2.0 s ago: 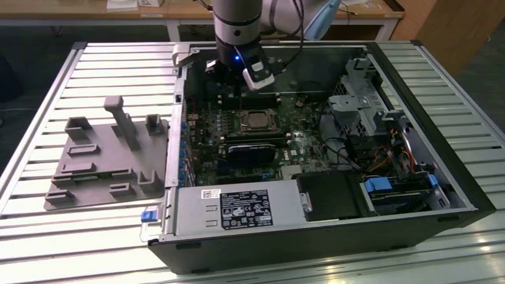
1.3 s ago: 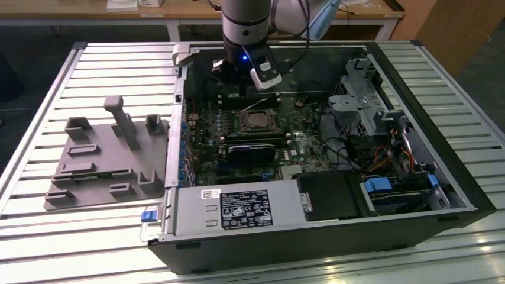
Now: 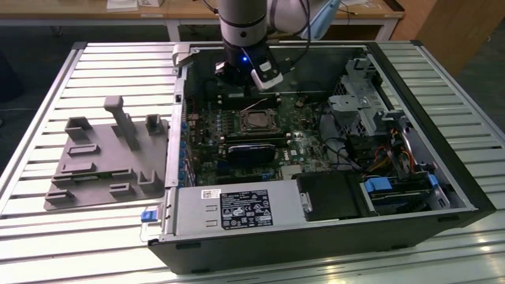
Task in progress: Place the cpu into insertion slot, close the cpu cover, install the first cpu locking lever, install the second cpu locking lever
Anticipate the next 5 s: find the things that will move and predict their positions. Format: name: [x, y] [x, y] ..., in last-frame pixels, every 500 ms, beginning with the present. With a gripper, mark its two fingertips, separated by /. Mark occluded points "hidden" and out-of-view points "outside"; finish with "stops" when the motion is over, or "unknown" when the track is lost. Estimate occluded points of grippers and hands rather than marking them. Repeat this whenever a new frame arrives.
gripper: [248, 97]/[248, 97] [250, 98]/[250, 98] [251, 101]/[251, 101] [252, 102]/[252, 102] [255, 103]/[255, 103] [257, 103]/[257, 103] stops

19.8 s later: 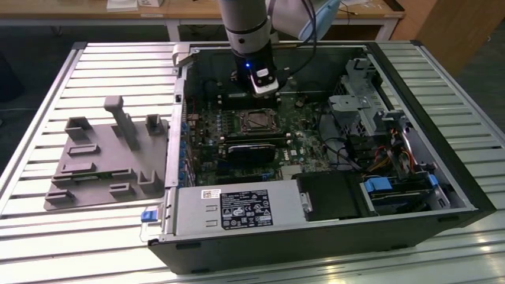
gripper: [263, 105]/[263, 105] [262, 107]/[262, 107] [260, 109]/[260, 109] [259, 111]/[259, 111] [260, 113]/[260, 113] [260, 116]/[260, 116] stops

